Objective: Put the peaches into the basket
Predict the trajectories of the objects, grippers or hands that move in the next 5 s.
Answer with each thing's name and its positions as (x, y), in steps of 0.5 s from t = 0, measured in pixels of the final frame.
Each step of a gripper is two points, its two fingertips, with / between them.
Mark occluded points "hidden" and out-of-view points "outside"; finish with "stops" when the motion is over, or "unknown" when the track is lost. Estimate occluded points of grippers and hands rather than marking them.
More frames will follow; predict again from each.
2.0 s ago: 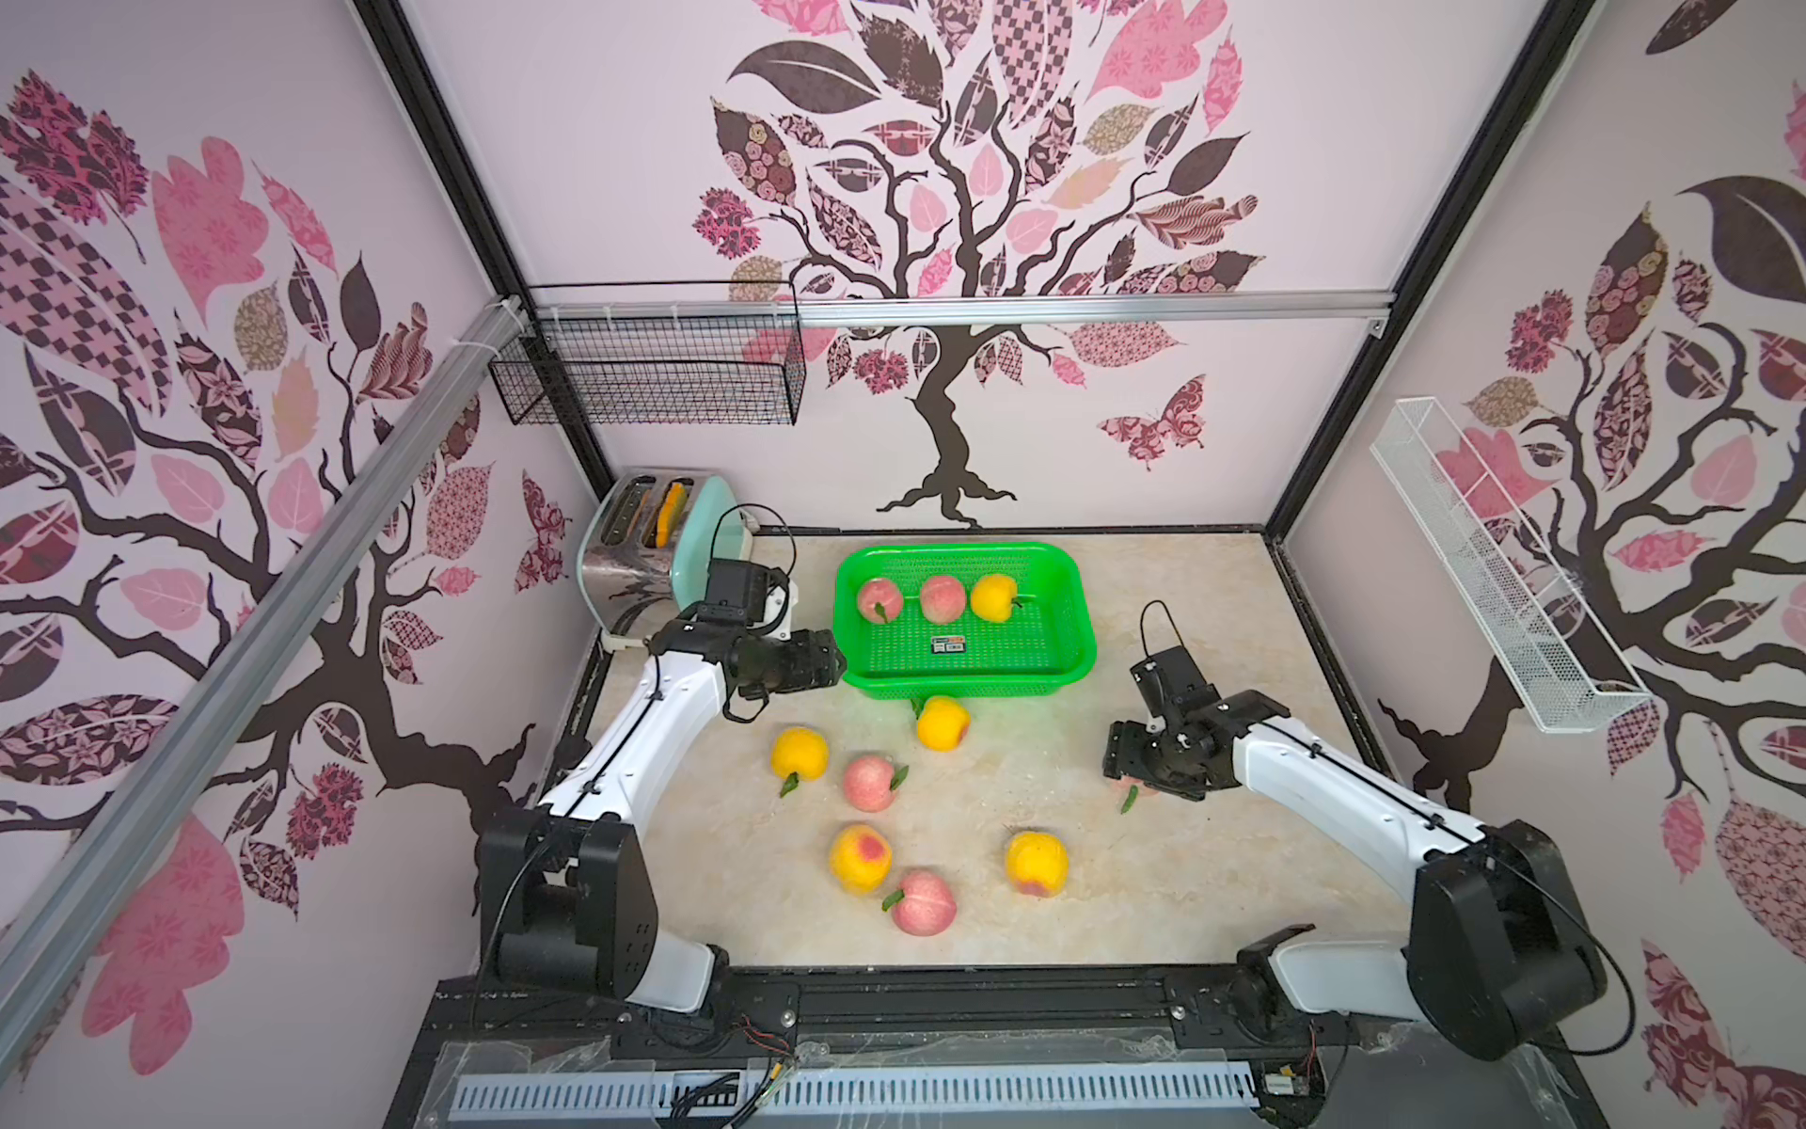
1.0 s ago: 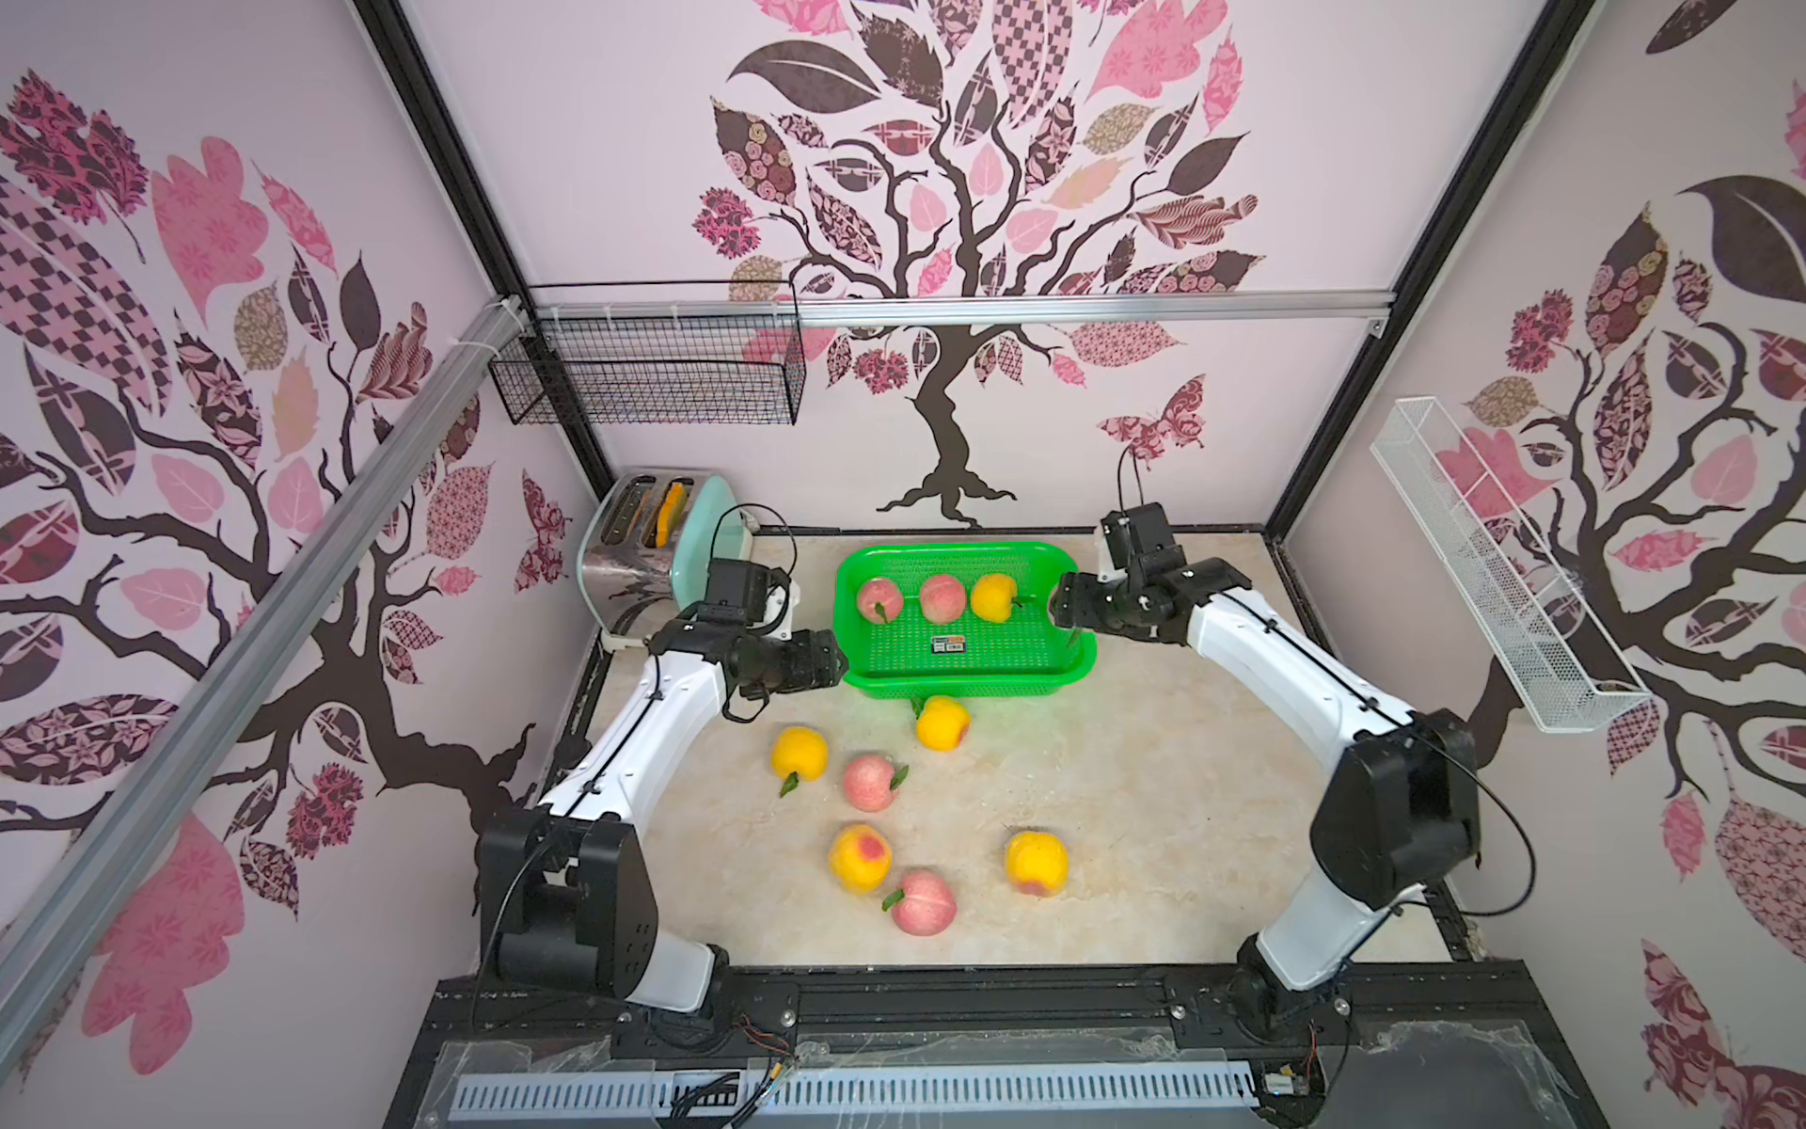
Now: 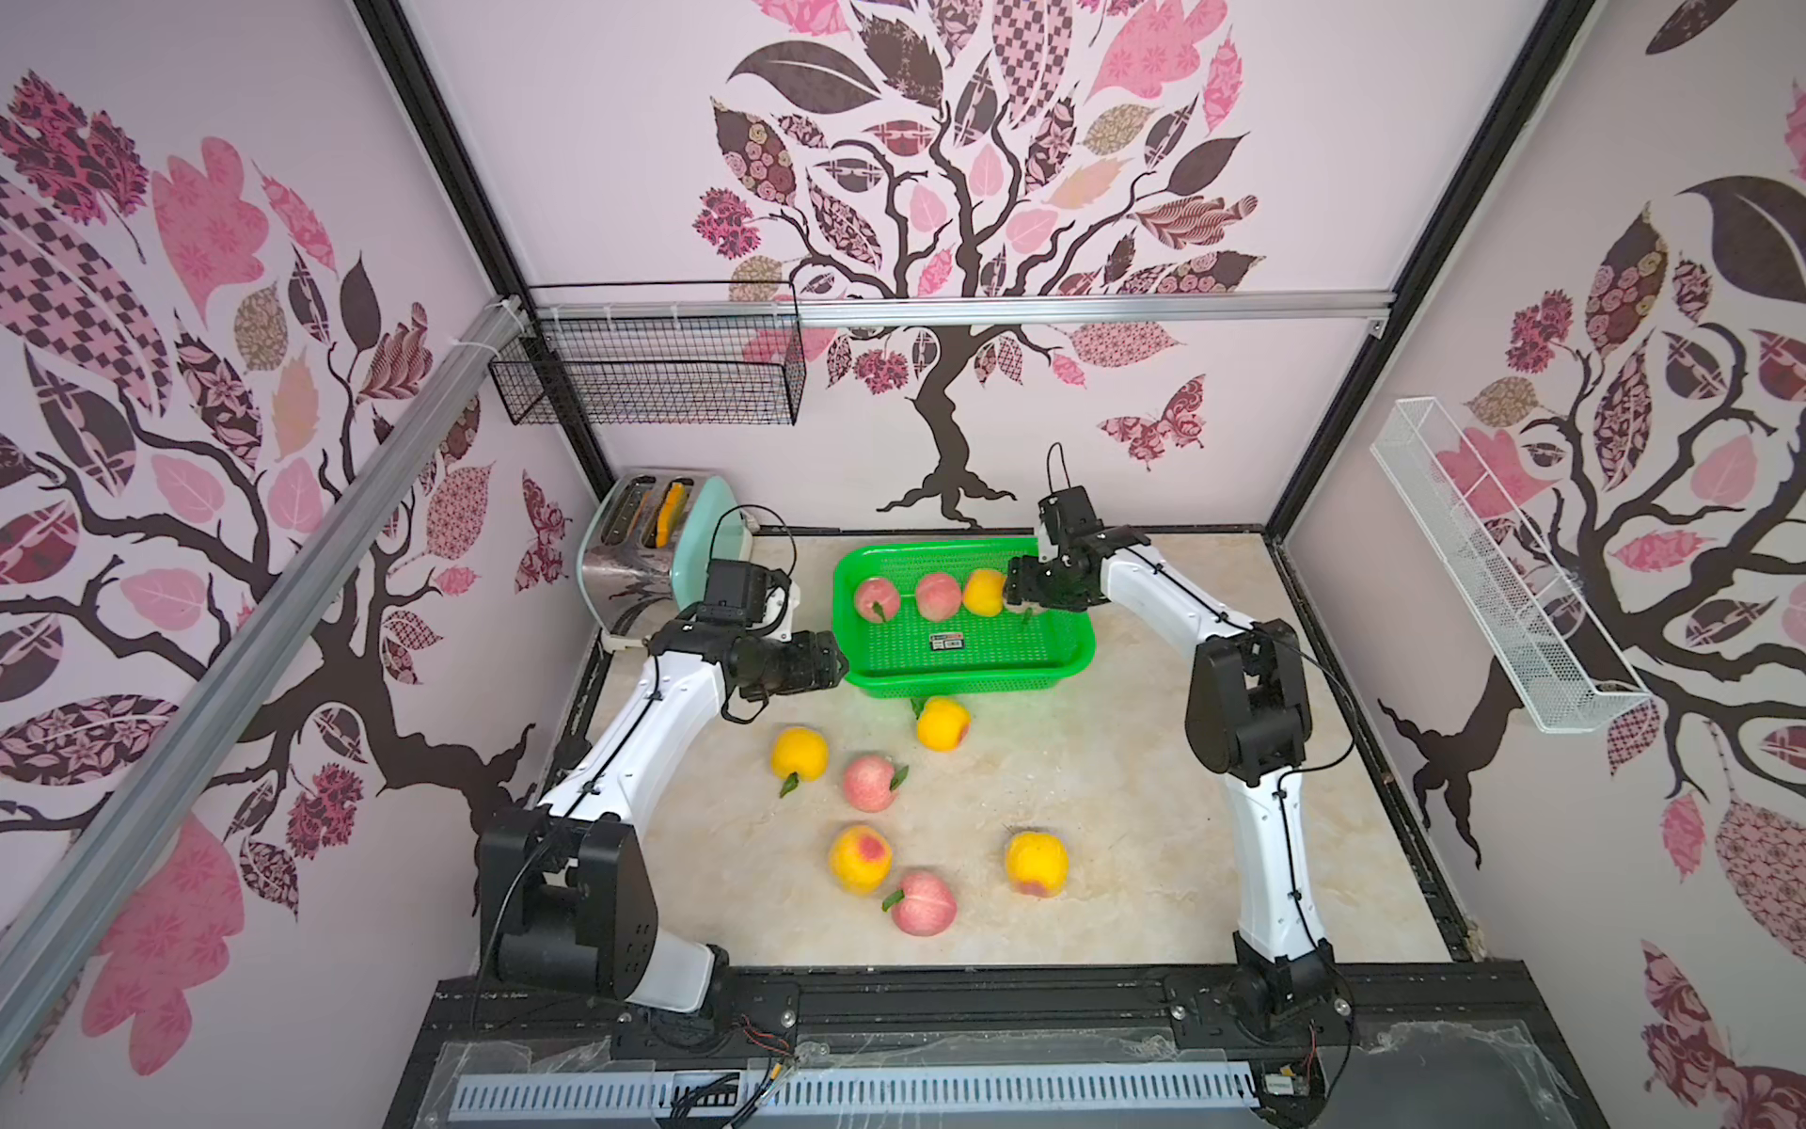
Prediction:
robot's left gripper: (795, 676)/(846, 666) (795, 677)/(847, 667) (795, 678)/(847, 668) (795, 678)/(847, 668) (795, 678)/(847, 668) (795, 678)/(847, 668) (799, 683)/(850, 672) (794, 688)/(846, 678) (744, 725)/(802, 709) (755, 755)/(813, 735) (760, 764)/(820, 742)
robot's right gripper: (1005, 591)/(1050, 595) (1004, 599)/(1048, 603) (999, 598)/(1049, 602) (998, 597)/(1056, 602) (1004, 563)/(1063, 568) (1003, 581)/(1060, 584) (1021, 618)/(1076, 619) (1044, 658)/(1100, 654) (1060, 670)/(1118, 670) stops

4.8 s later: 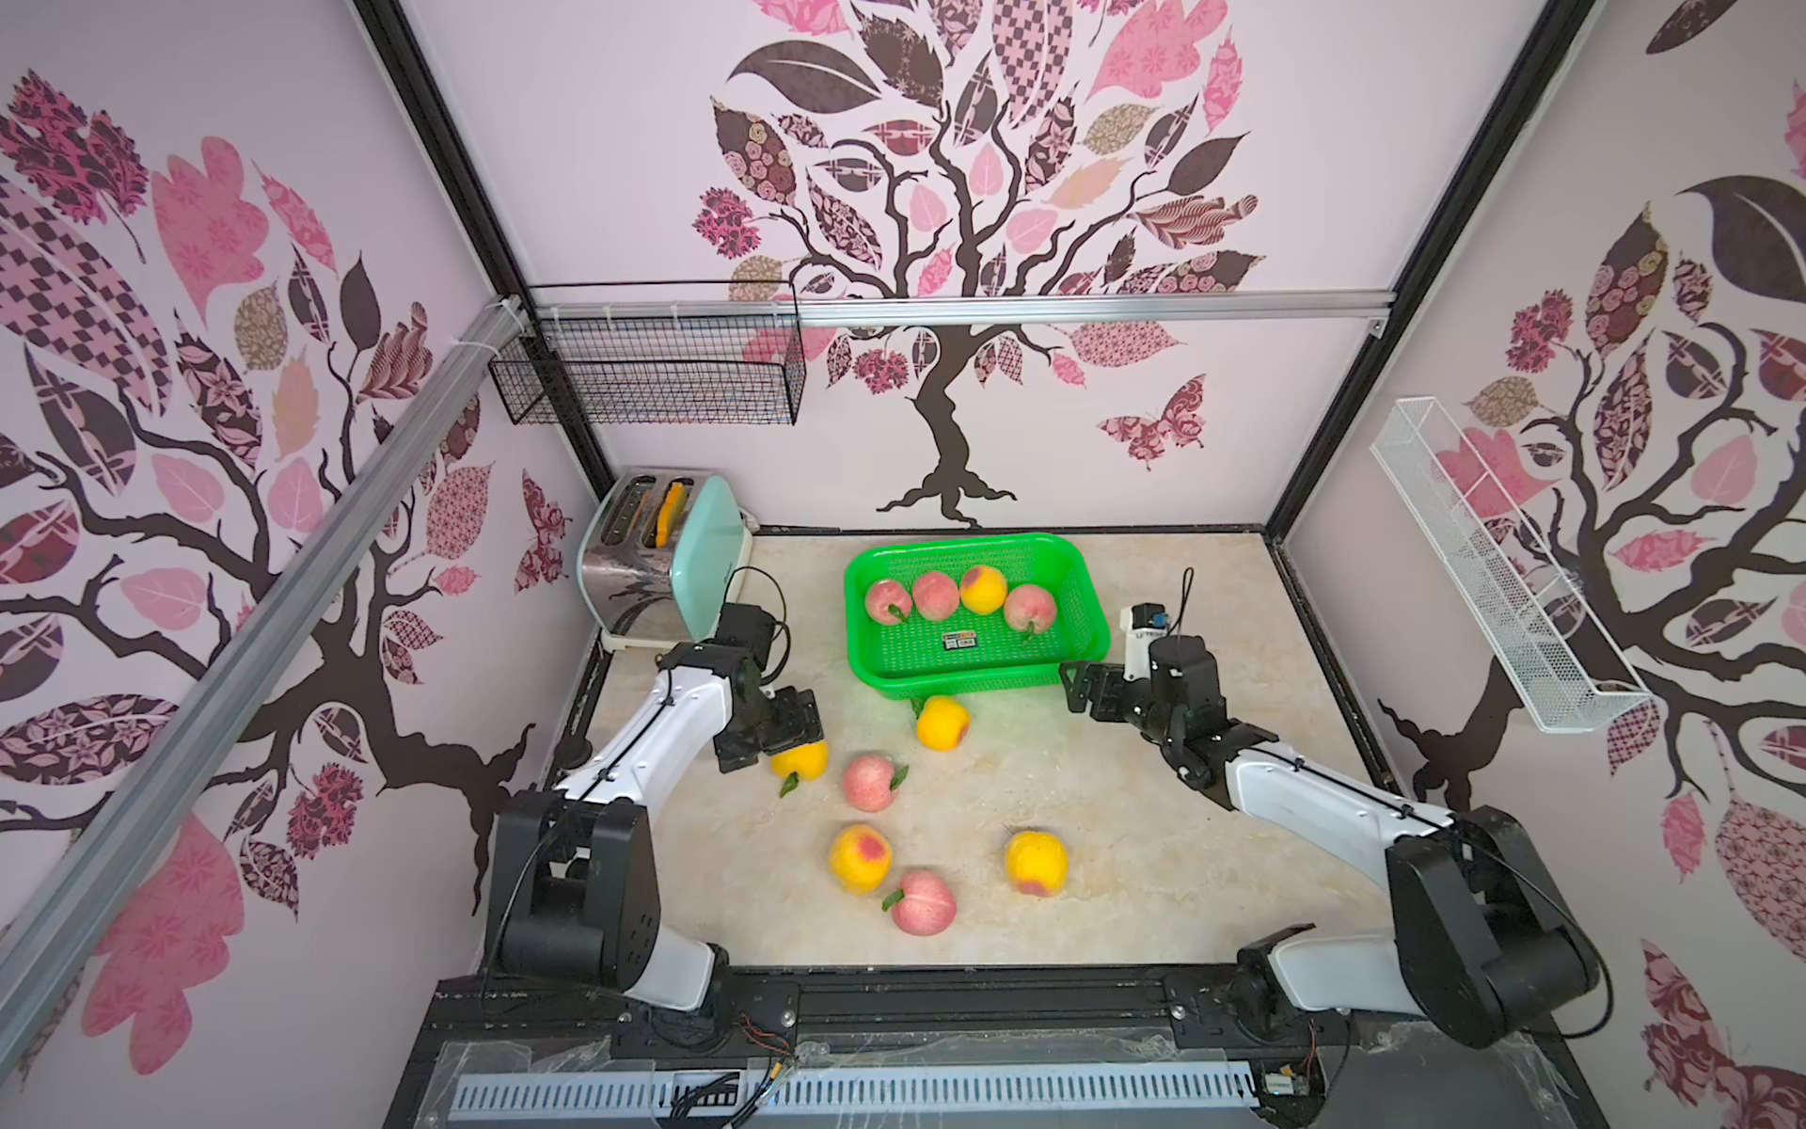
yellow peach with leaf: (799, 756) (802, 754) (806, 752) (809, 749) (812, 746) (809, 714) (805, 672) (803, 631) (850, 609) (885, 604) (893, 610)
robot's left gripper: (757, 758)/(818, 737) (770, 765)/(828, 743) (780, 767)/(834, 745) (787, 767)/(836, 746) (790, 761)/(836, 741) (787, 750)/(834, 731) (764, 695)/(815, 683) (776, 643)/(826, 630) (811, 614)/(859, 603) (859, 601)/(905, 593) (866, 617)/(911, 609)

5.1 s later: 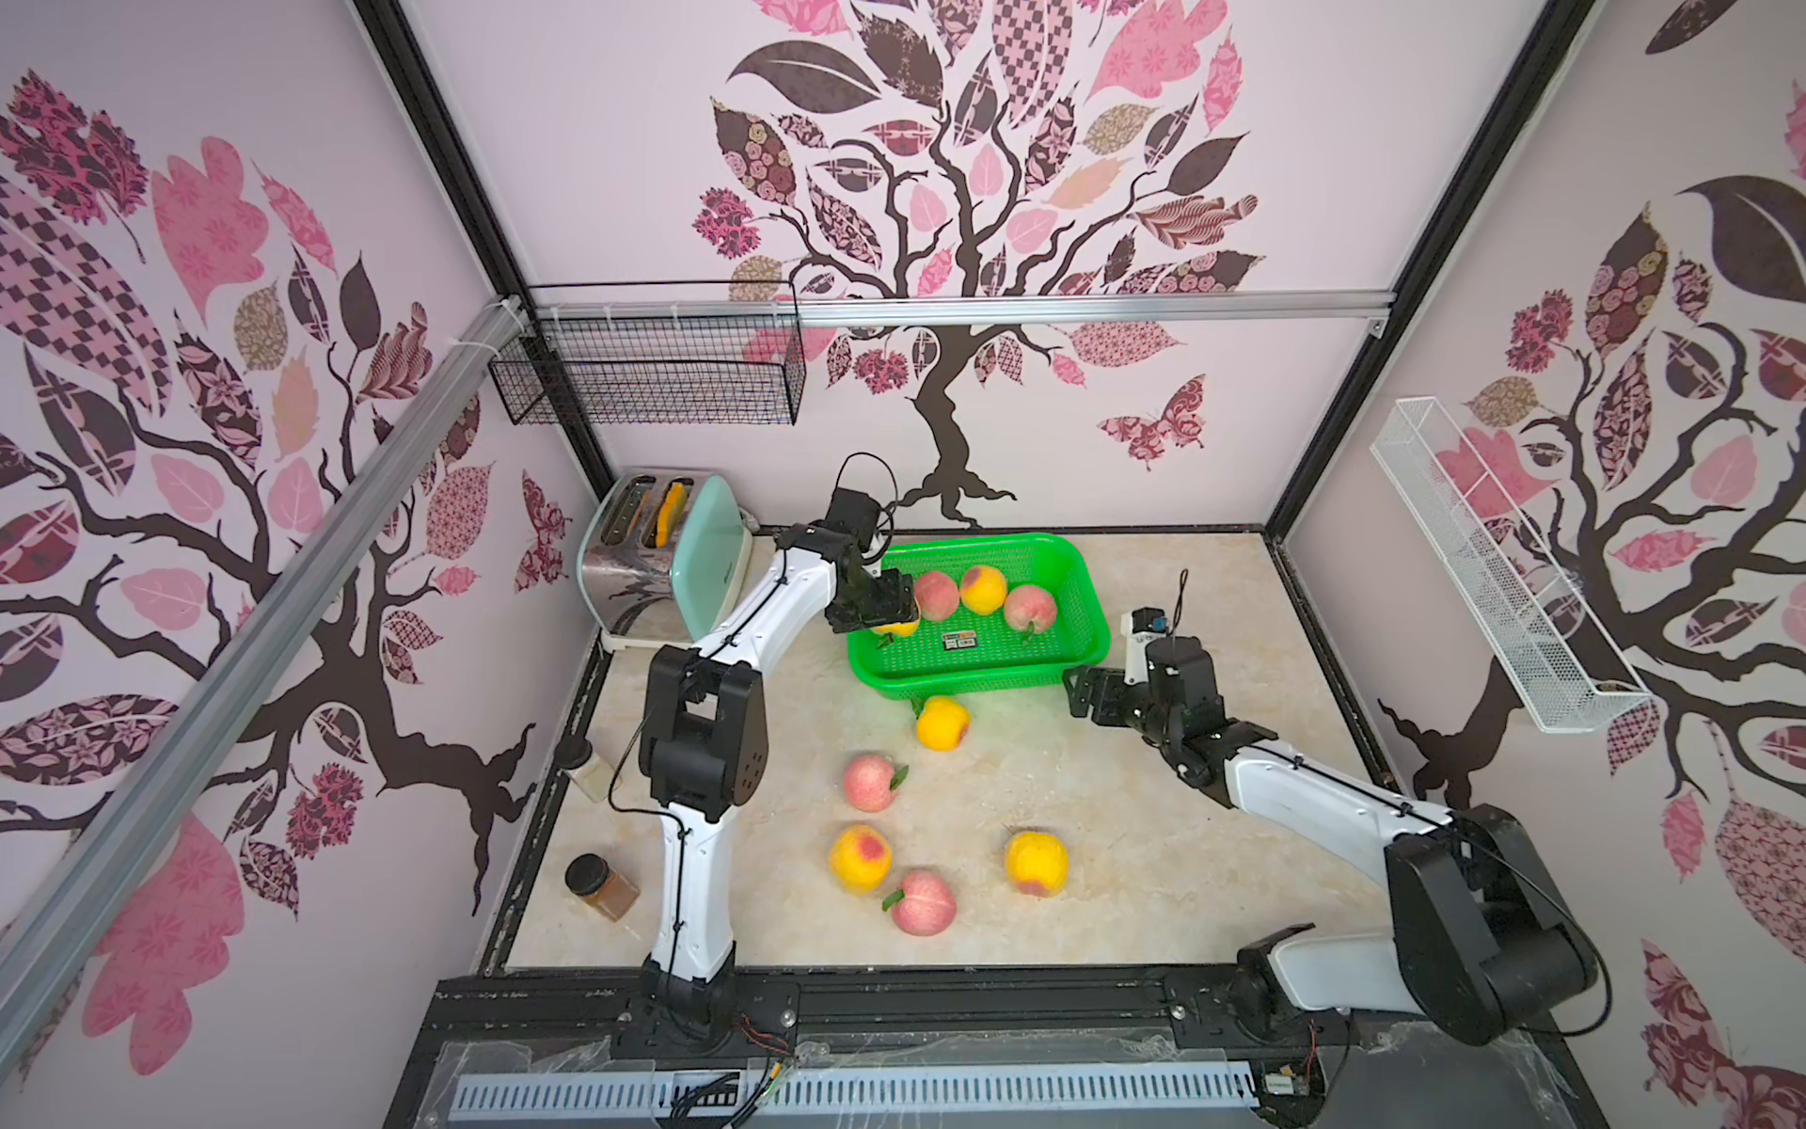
robot's left gripper: (868, 622)/(913, 614) (870, 634)/(918, 626) (865, 634)/(917, 626) (865, 629)/(917, 621) (863, 626)/(916, 618) (857, 645)/(909, 638) (836, 676)/(891, 673) (824, 722)/(879, 719) (832, 761)/(886, 758) (837, 777)/(892, 774) (836, 784)/(891, 783)

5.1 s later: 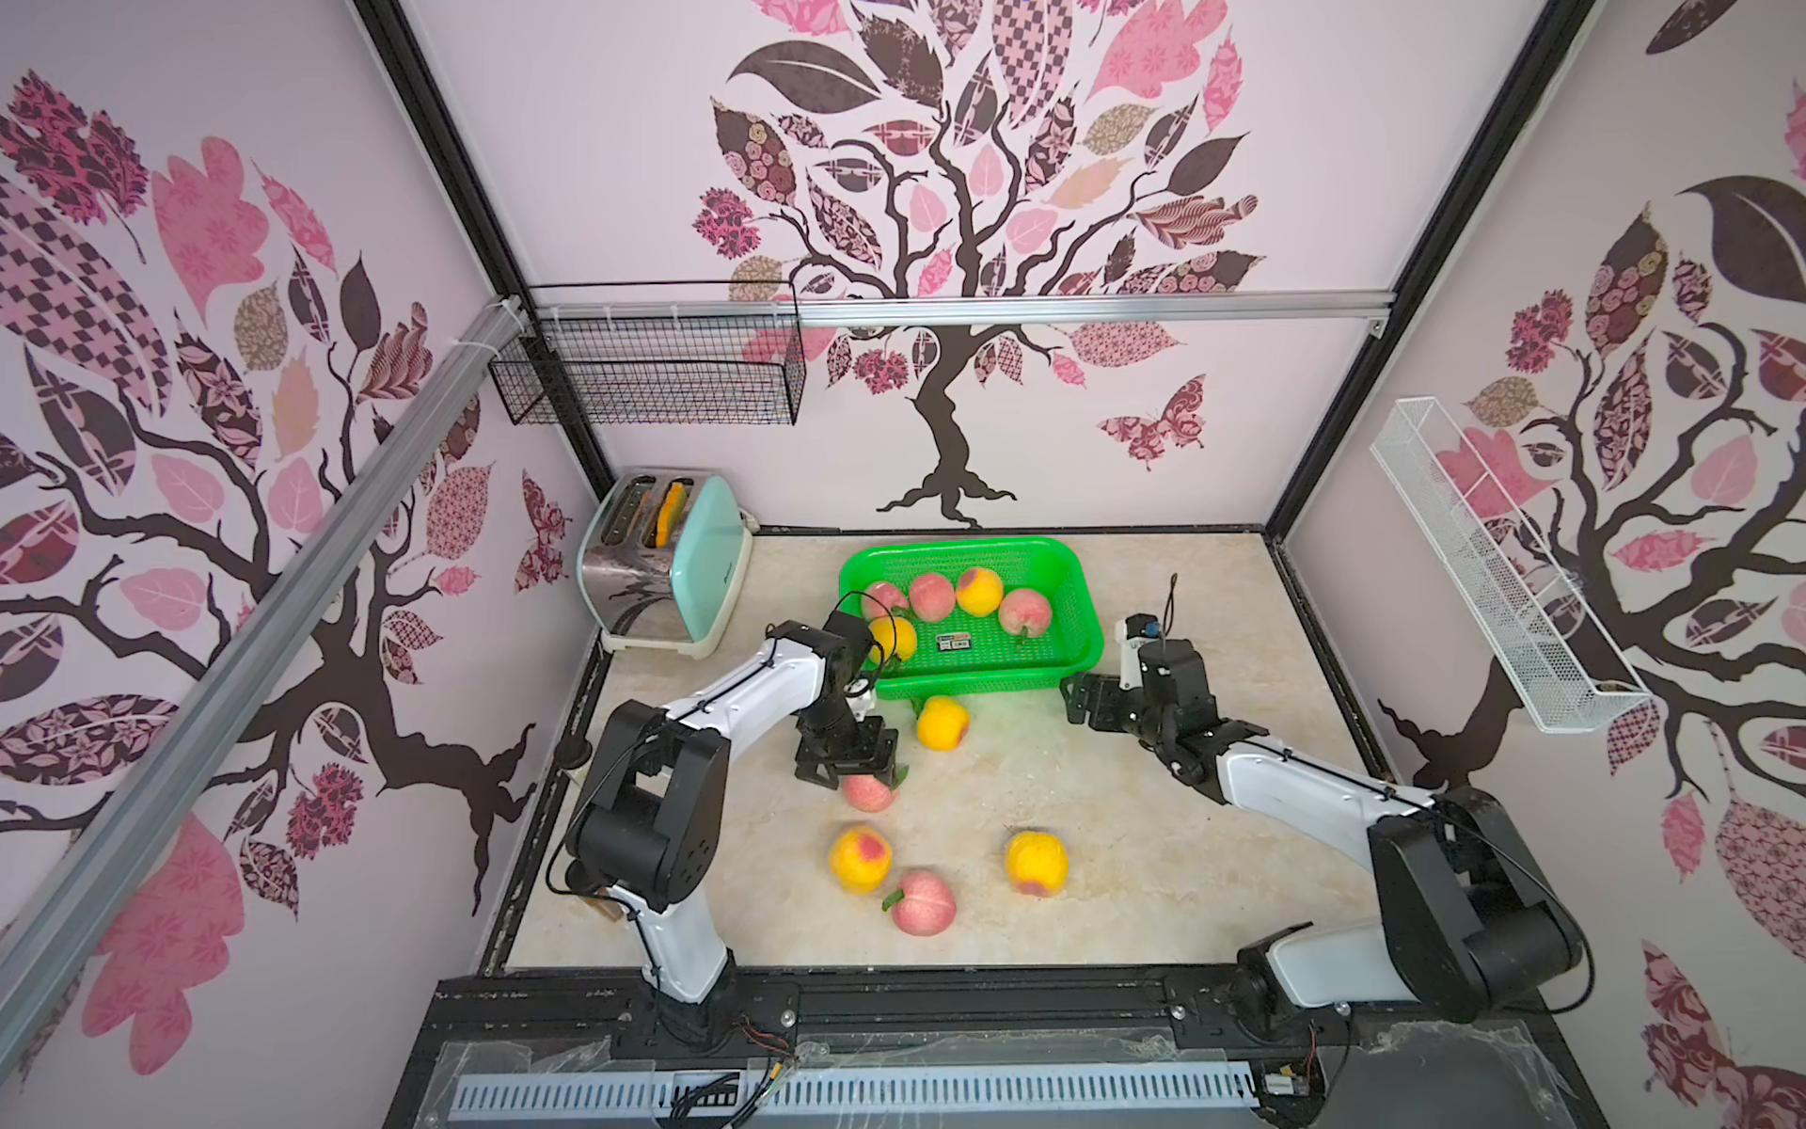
pink peach: (872, 782) (870, 779) (872, 774) (874, 759) (888, 702) (910, 651) (929, 618) (915, 630) (902, 642) stops
robot's left gripper: (837, 786)/(892, 785) (840, 786)/(888, 786) (844, 780)/(888, 780) (849, 764)/(892, 764) (854, 719)/(898, 719) (883, 617)/(926, 617) (904, 628)/(946, 627) (887, 639)/(932, 642) (875, 645)/(920, 651) (859, 656)/(910, 666) (854, 631)/(918, 641)

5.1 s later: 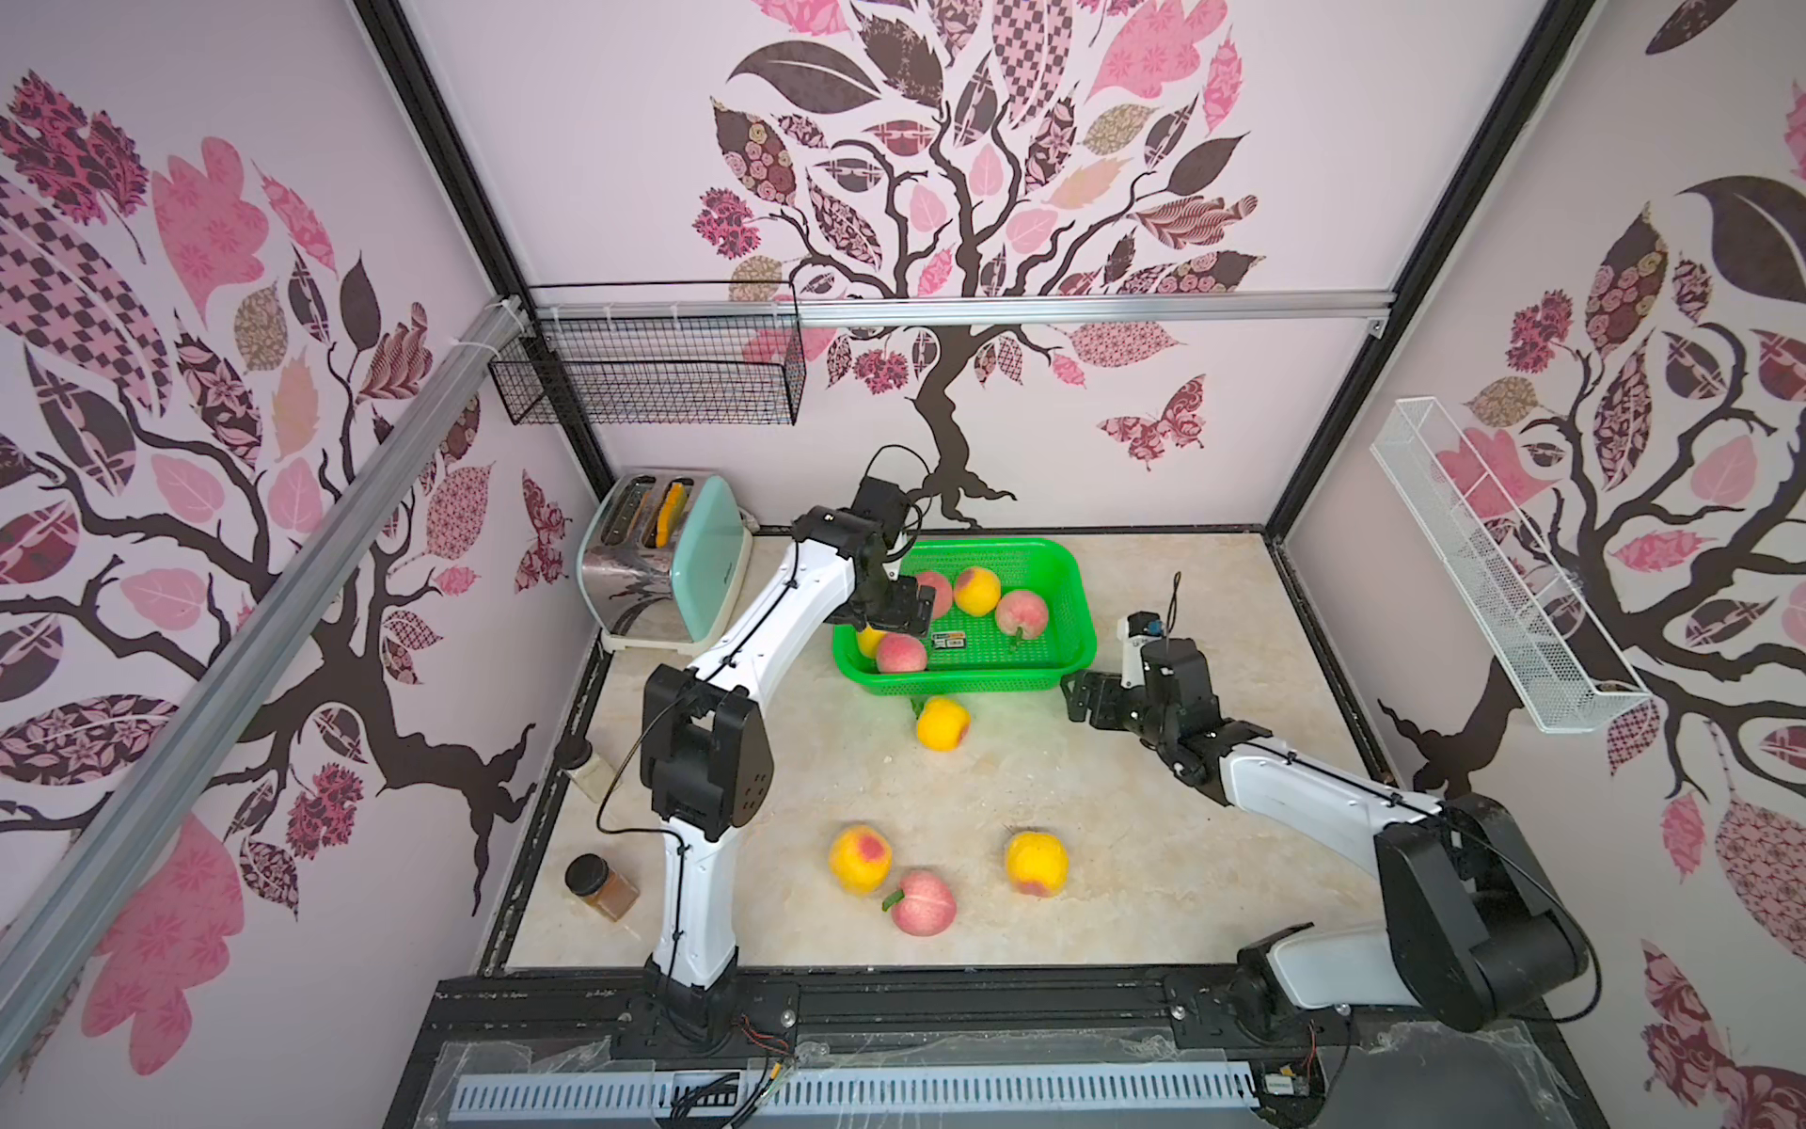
yellow peach: (1036, 864) (1036, 864) (1036, 864) (1036, 864) (1036, 864) (1036, 864) (1027, 866) (1029, 869) (1029, 869) (1025, 858) (1010, 805)
robot's left gripper: (854, 617)/(920, 626) (842, 620)/(910, 628) (775, 674)/(846, 676) (782, 696)/(850, 697) (804, 709)/(869, 706) stops
robot's right gripper: (1062, 680)/(1117, 684) (1060, 682)/(1115, 685) (1035, 701)/(1088, 701) (1008, 781)/(1063, 769) (1021, 832)/(1078, 816) (1016, 852)/(1073, 835) (1009, 881)/(1067, 859) (1002, 882)/(1059, 860) (1004, 883)/(1053, 863) (1003, 874)/(1048, 855) (993, 838)/(1037, 817)

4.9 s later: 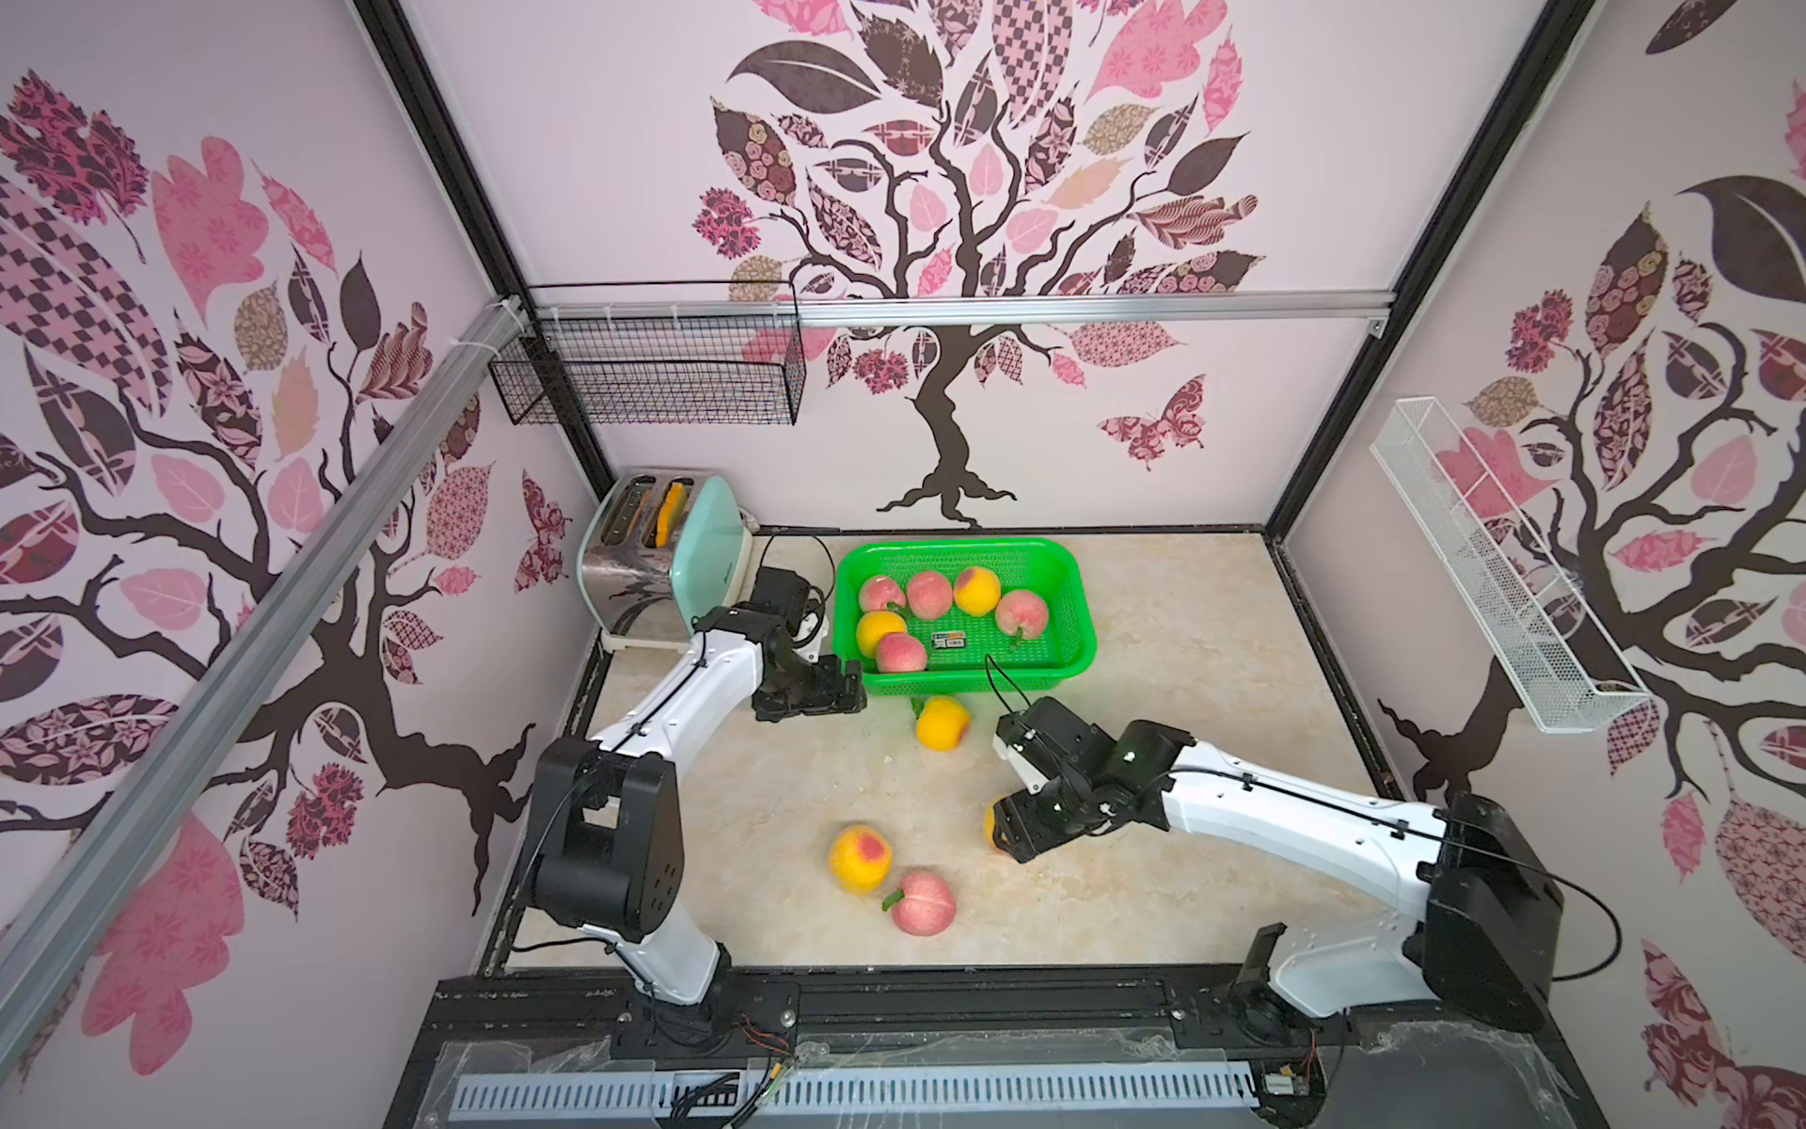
yellow peach: (1019, 824) (976, 730) (939, 648) (932, 614) (934, 611) (934, 621) stops
robot's right gripper: (997, 843)/(1041, 822) (954, 752)/(997, 731) (921, 651)/(963, 633) (917, 614)/(959, 601) (918, 615)/(957, 607) (915, 629)/(954, 623) (911, 638)/(950, 633) (910, 640)/(955, 633) (907, 616)/(959, 607) (910, 595)/(962, 585) (934, 611)/(986, 599)

